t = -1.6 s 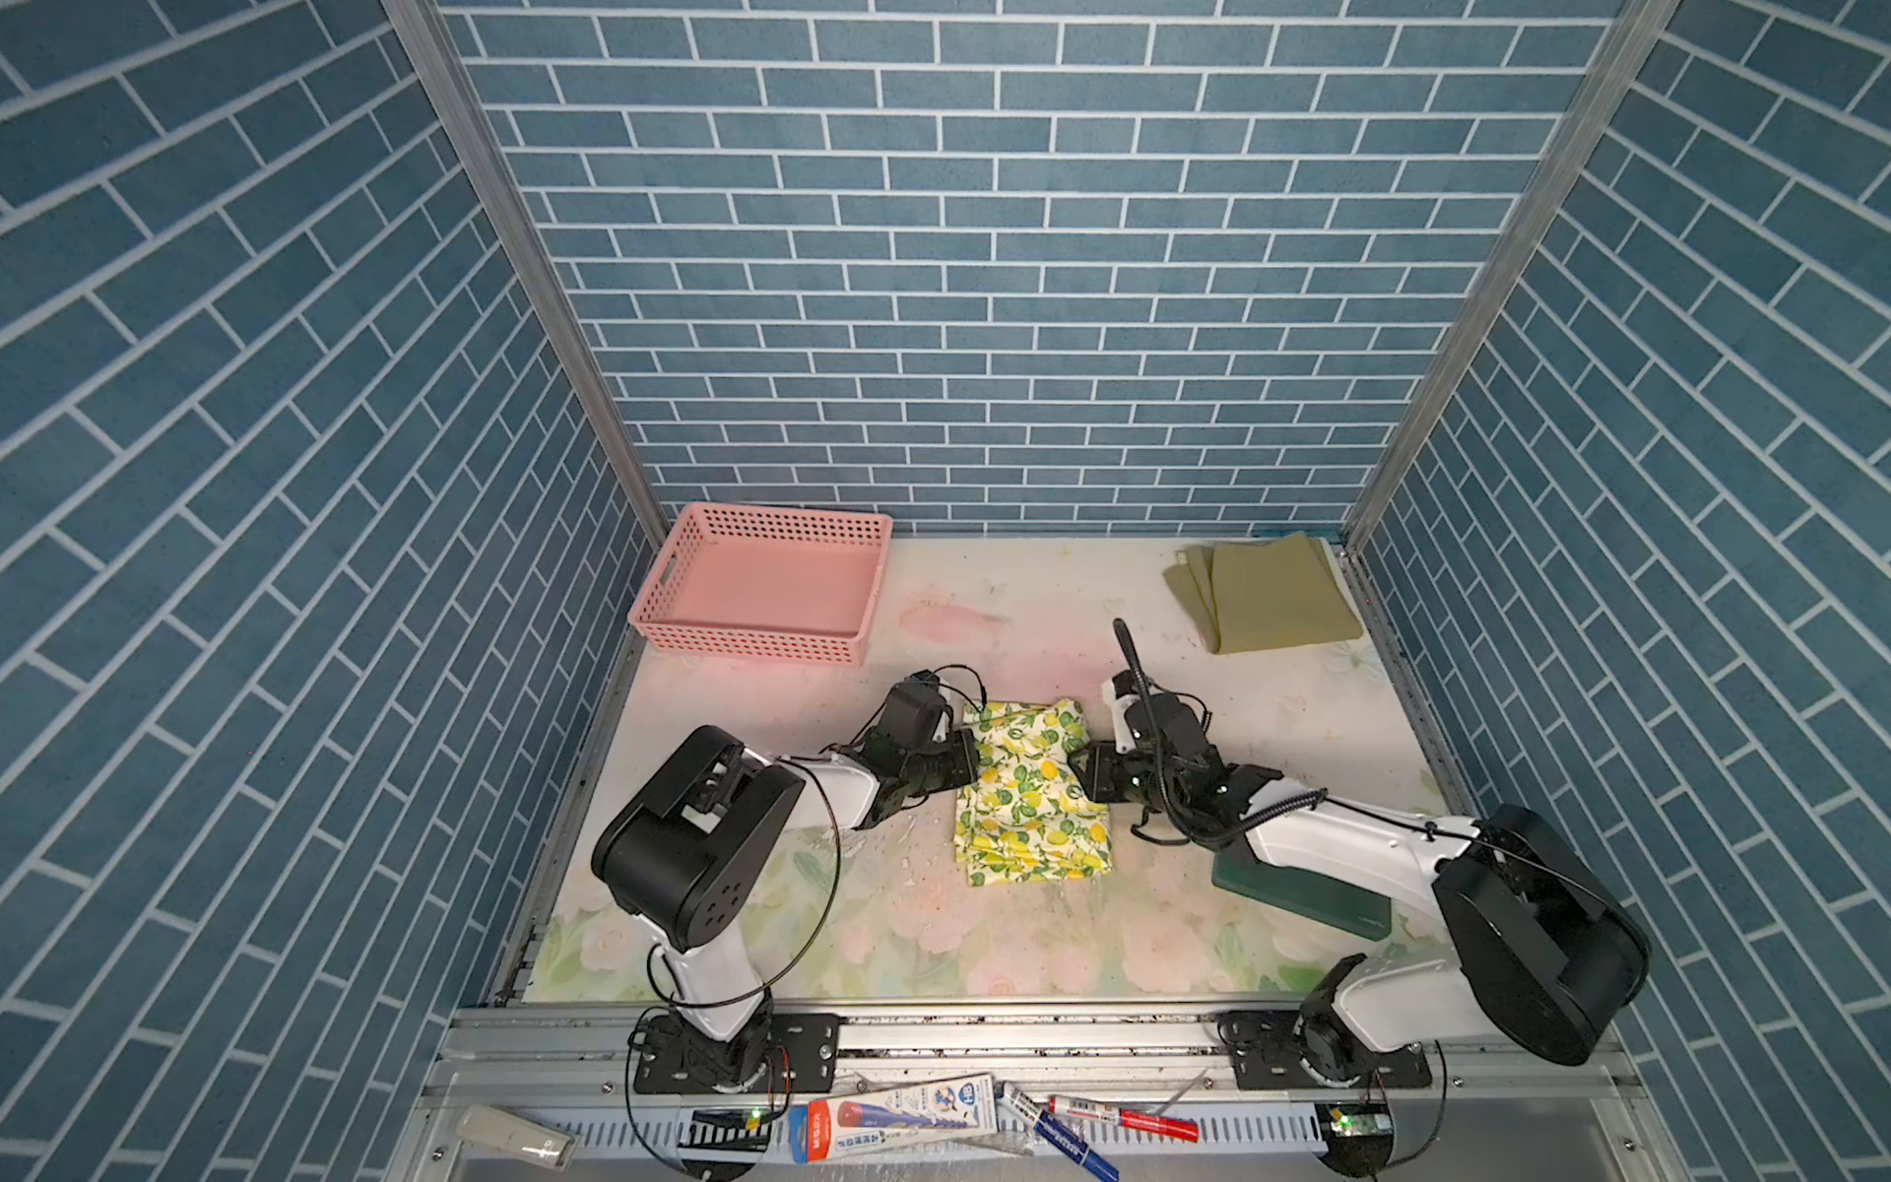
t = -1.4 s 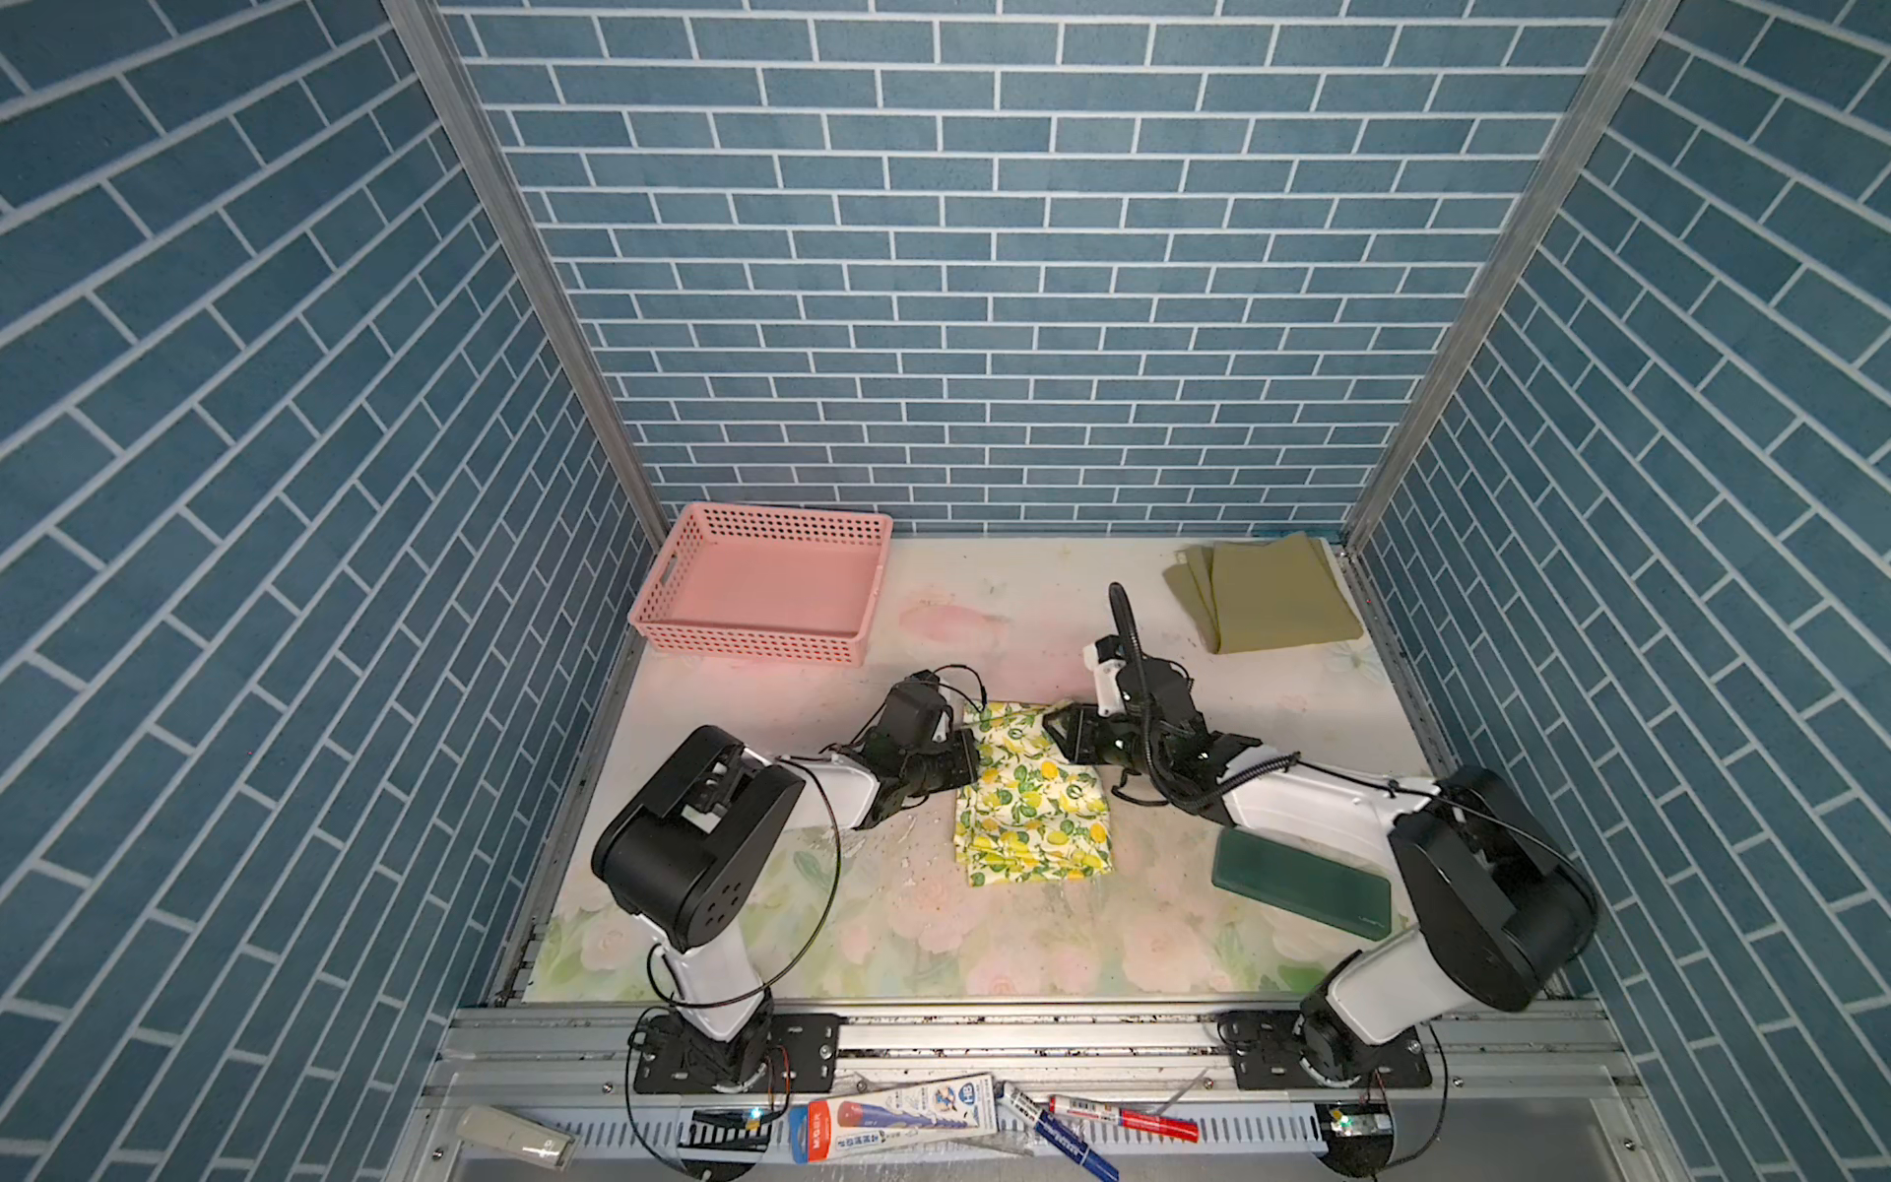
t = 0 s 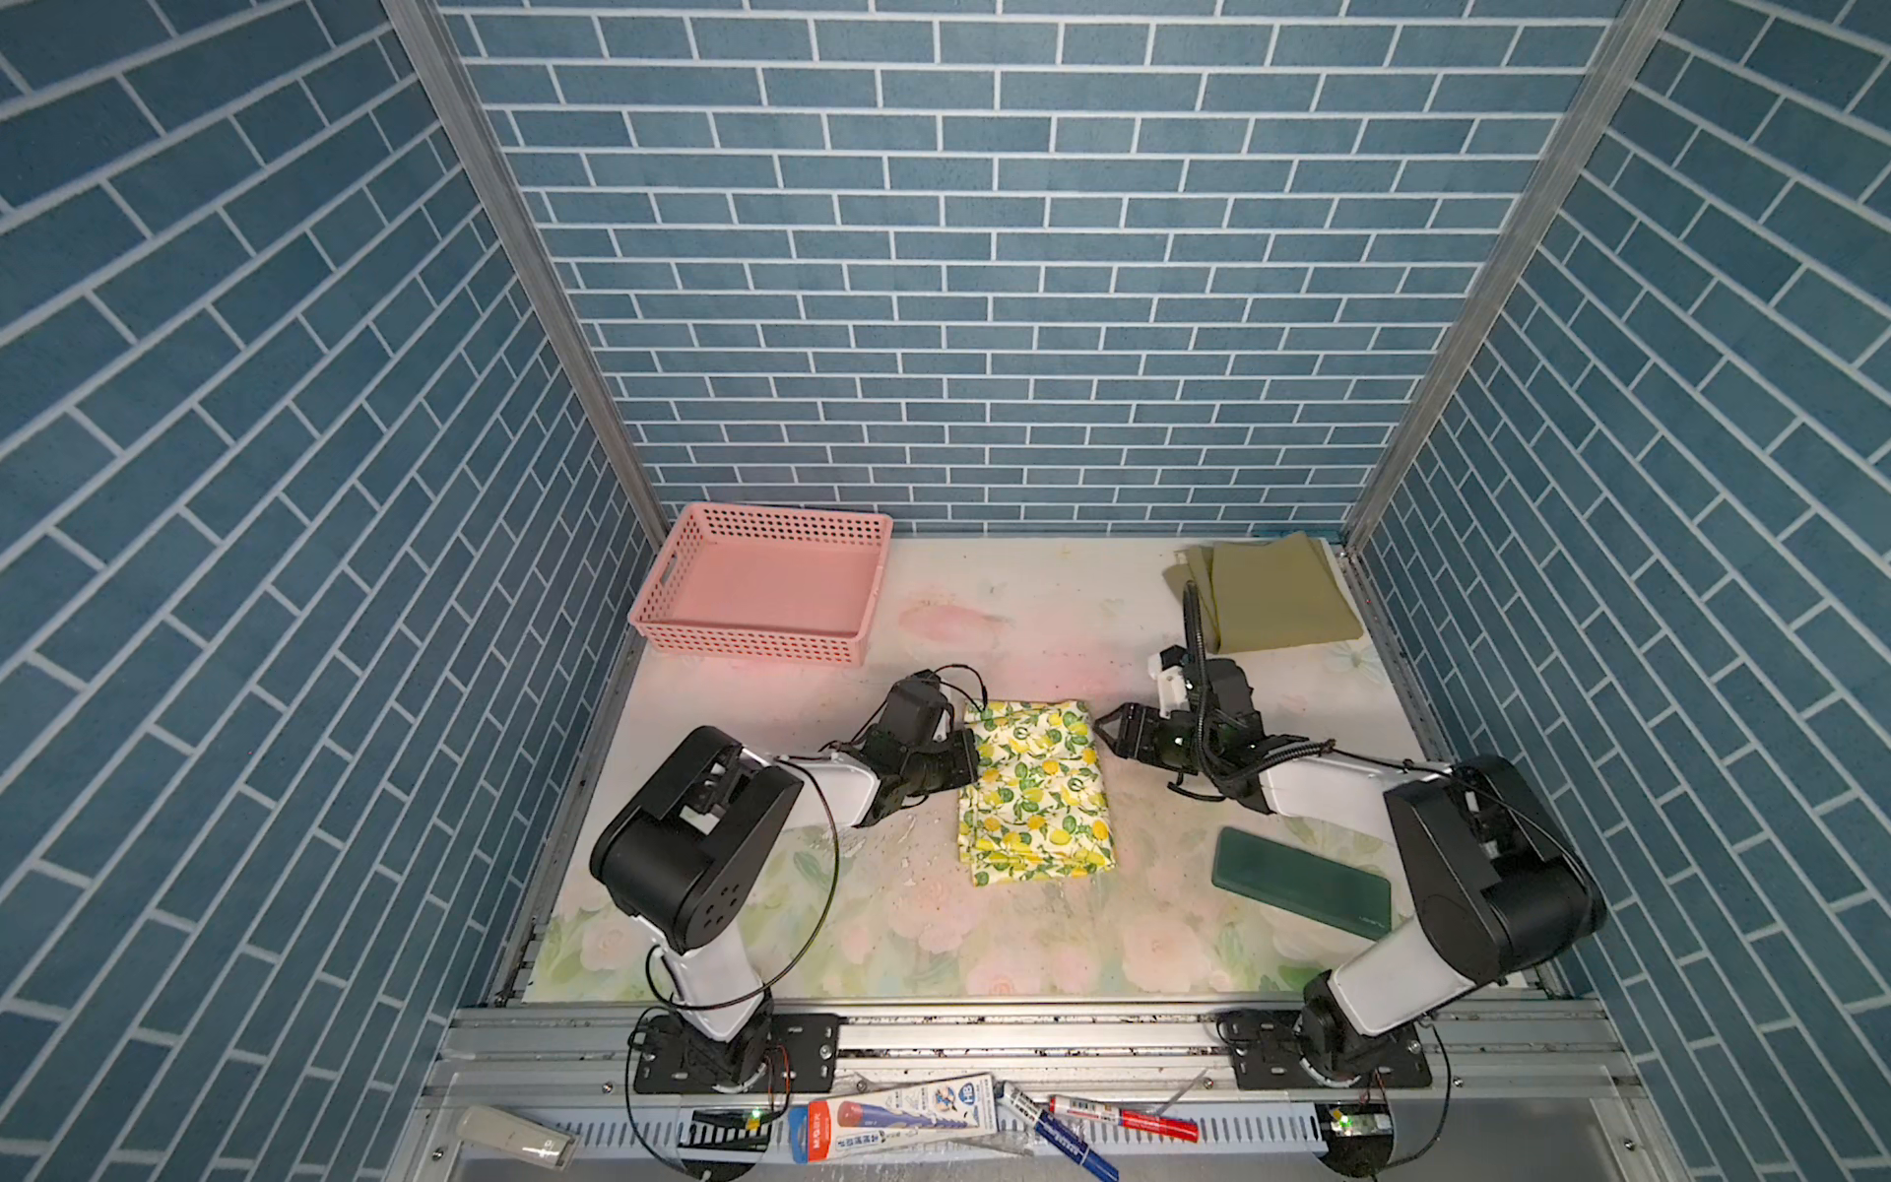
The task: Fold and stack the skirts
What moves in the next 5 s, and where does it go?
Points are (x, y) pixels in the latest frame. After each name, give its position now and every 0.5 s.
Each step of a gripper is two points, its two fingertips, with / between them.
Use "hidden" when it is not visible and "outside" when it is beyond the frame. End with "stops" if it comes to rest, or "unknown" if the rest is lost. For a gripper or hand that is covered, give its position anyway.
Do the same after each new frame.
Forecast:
lemon print skirt: (1034, 792) (1034, 792) (1037, 792) (1055, 729) (1073, 667) (1110, 619) (1173, 591) (1237, 564) (1257, 564) stops
robot's left gripper: (977, 759)/(977, 759) (977, 759)/(977, 759) (979, 757)/(979, 757) (983, 755)/(983, 755) (945, 741)/(993, 735) (923, 733)/(983, 730) (931, 727)/(990, 724) (929, 723)/(989, 718) (925, 722)/(985, 716) (896, 694)/(966, 685) (767, 656)/(848, 634)
robot's right gripper: (1097, 725)/(1129, 735) (1063, 710)/(1088, 718) (1053, 710)/(1072, 713) (1062, 724)/(1063, 724) (1088, 635)/(1091, 636) (1136, 526)/(1141, 527) (1235, 474)/(1238, 476) (1318, 508)/(1321, 511) (1342, 545)/(1345, 550) (1338, 557)/(1369, 599) (1337, 567)/(1400, 600)

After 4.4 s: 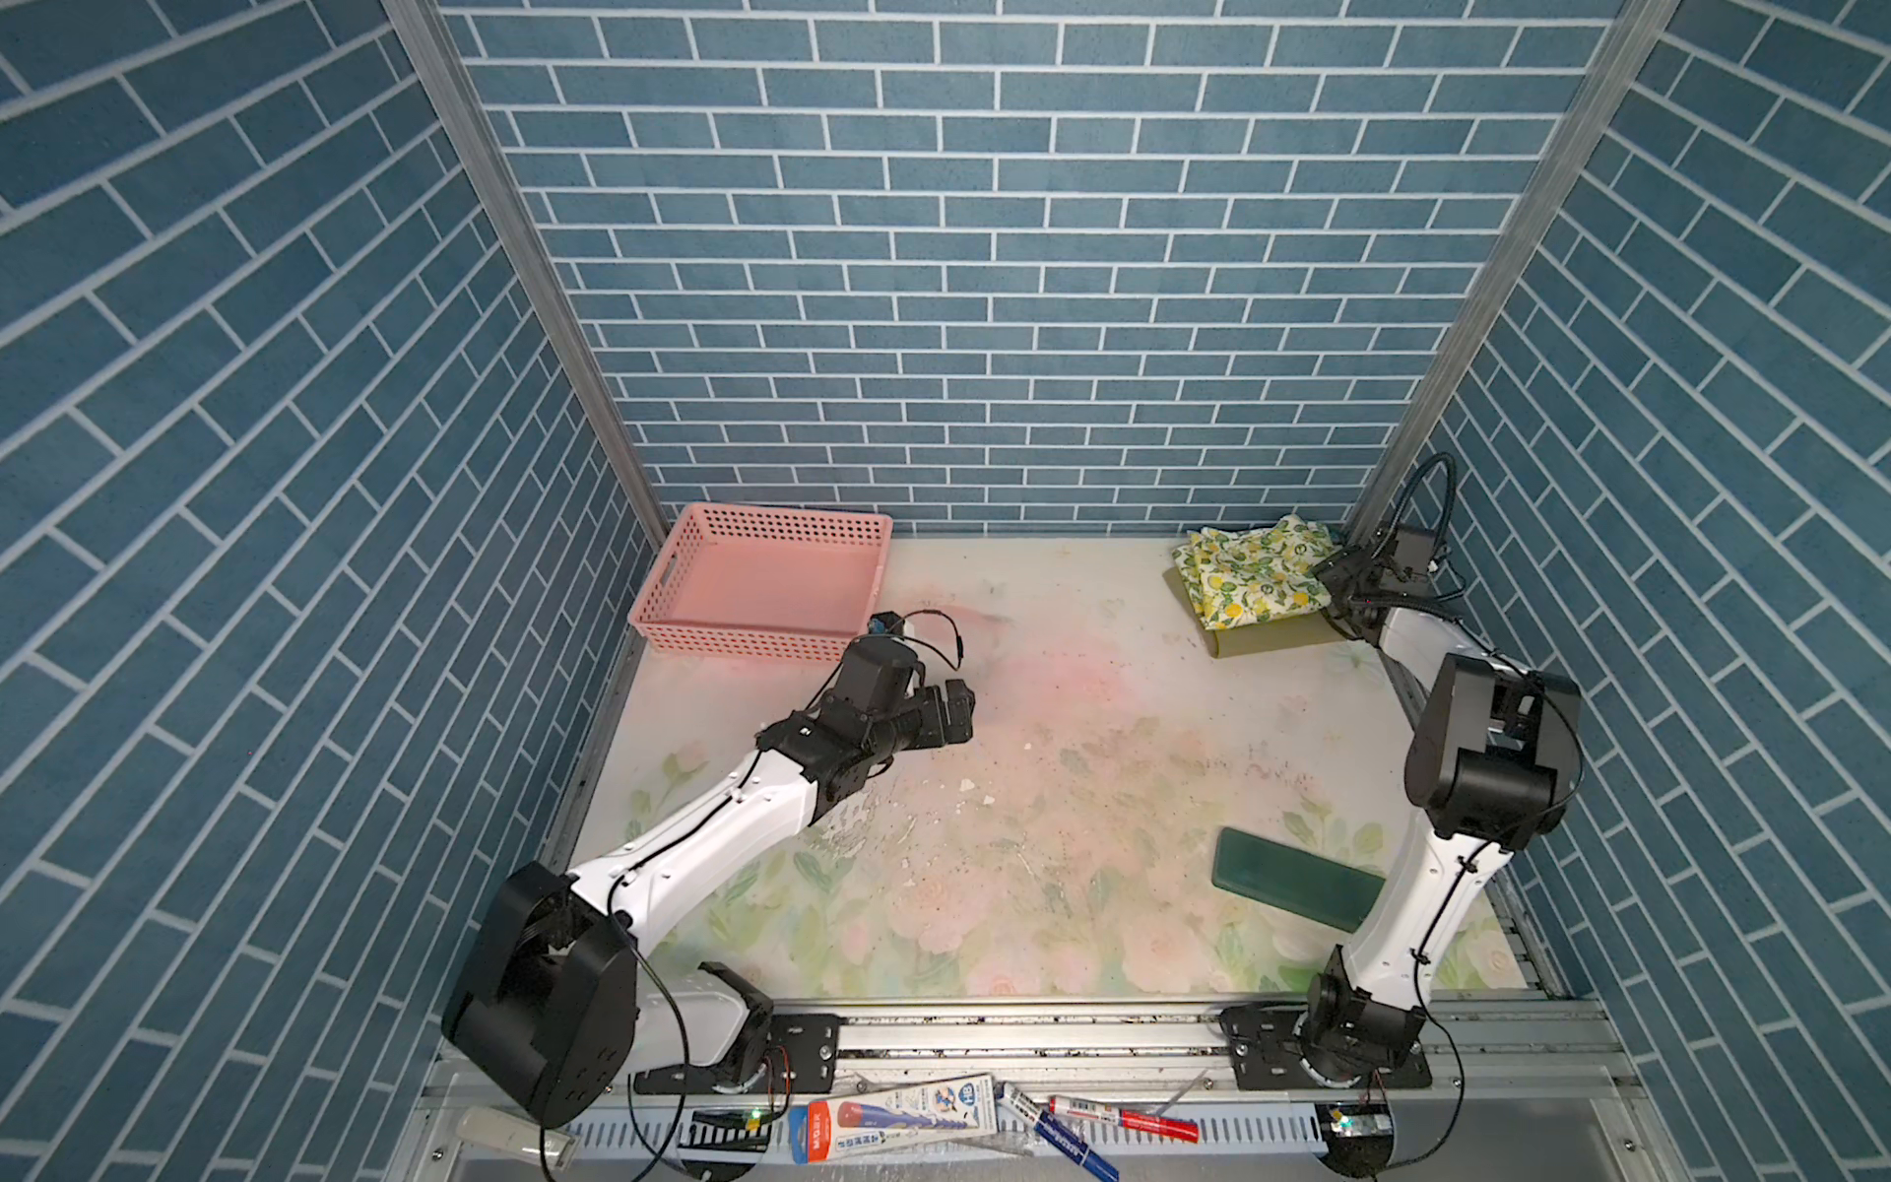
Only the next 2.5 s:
robot's left gripper: (904, 706)/(972, 698) (806, 658)/(884, 640) (705, 706)/(782, 692) (717, 694)/(791, 689) (733, 707)/(805, 705) (733, 699)/(806, 696)
robot's right gripper: (1330, 562)/(1357, 601) (1342, 549)/(1399, 586) (1300, 679)/(1369, 704) (1315, 673)/(1383, 699) (1292, 697)/(1356, 717) (1266, 696)/(1336, 710)

